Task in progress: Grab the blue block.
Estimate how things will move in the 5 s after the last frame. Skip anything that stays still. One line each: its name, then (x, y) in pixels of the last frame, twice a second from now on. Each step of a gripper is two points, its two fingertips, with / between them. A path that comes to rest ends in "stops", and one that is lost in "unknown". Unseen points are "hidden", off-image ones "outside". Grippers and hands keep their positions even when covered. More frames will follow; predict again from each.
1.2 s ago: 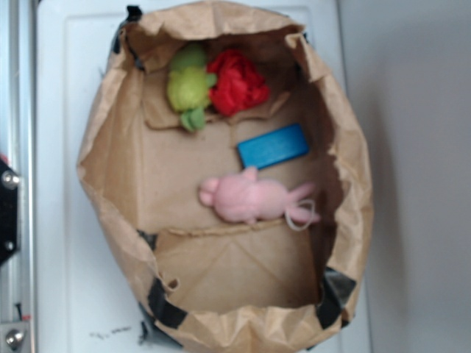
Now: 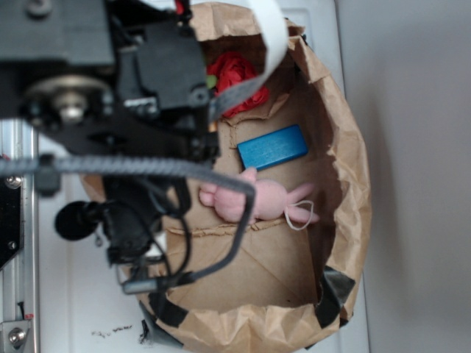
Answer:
pink plush bunny: (254, 199) (254, 199) (254, 199) (254, 199) (254, 199) (254, 199) (254, 199) (253, 200) (245, 203) (225, 210) (216, 212)
black robot gripper: (166, 135)/(163, 196) (199, 130)/(200, 191) (231, 125)/(236, 187) (243, 126)/(254, 184) (240, 131)/(261, 183) (243, 134)/(272, 181) (262, 129)/(287, 177) (269, 136)/(287, 177) (263, 149)/(276, 184) (246, 163)/(259, 197) (248, 166)/(262, 202)

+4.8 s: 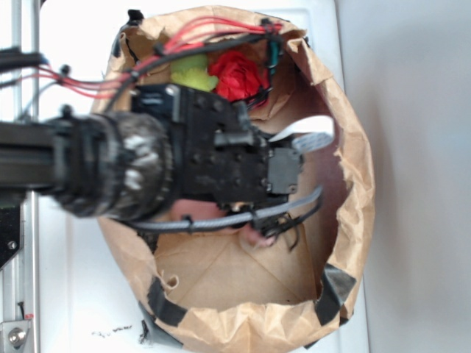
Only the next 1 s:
pink plush bunny: (213, 213) (219, 210) (233, 185)
black robot gripper: (235, 171)/(249, 205) (268, 158)/(283, 196) (274, 160)/(288, 204)

